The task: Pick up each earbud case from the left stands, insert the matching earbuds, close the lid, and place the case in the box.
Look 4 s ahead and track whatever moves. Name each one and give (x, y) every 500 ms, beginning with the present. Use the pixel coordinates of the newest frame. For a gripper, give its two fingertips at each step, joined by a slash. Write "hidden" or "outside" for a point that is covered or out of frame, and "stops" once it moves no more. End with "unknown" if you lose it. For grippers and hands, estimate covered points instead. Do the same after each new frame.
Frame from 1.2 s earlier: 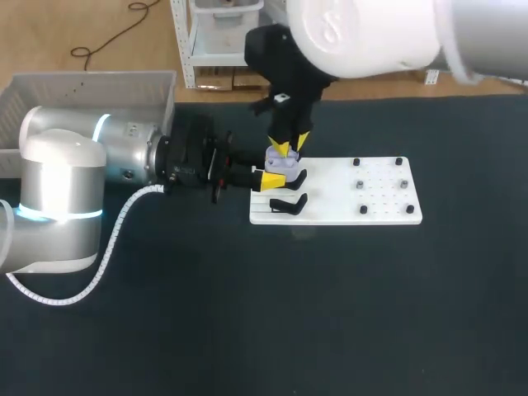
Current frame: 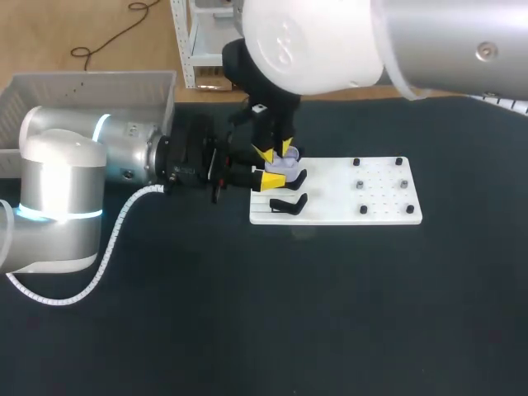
lavender earbud case: (282, 165) (282, 165) (282, 165) (282, 165) (282, 165) (282, 165) (282, 167) (279, 163) (245, 137)
robot's left gripper: (286, 167)/(284, 177) (286, 167)/(284, 177) (286, 167)/(284, 177) (286, 167)/(284, 177) (286, 167)/(284, 177) (286, 167)/(284, 177) (286, 167)/(284, 177) (285, 166)/(284, 176) (256, 140)/(257, 148)
robot's right gripper: (270, 159)/(278, 155) (273, 161)/(281, 157) (273, 161)/(280, 157) (268, 164)/(283, 156) (262, 140)/(309, 122) (283, 133)/(334, 126) (283, 154)/(333, 147) (277, 126)/(330, 109) (298, 130)/(353, 109)

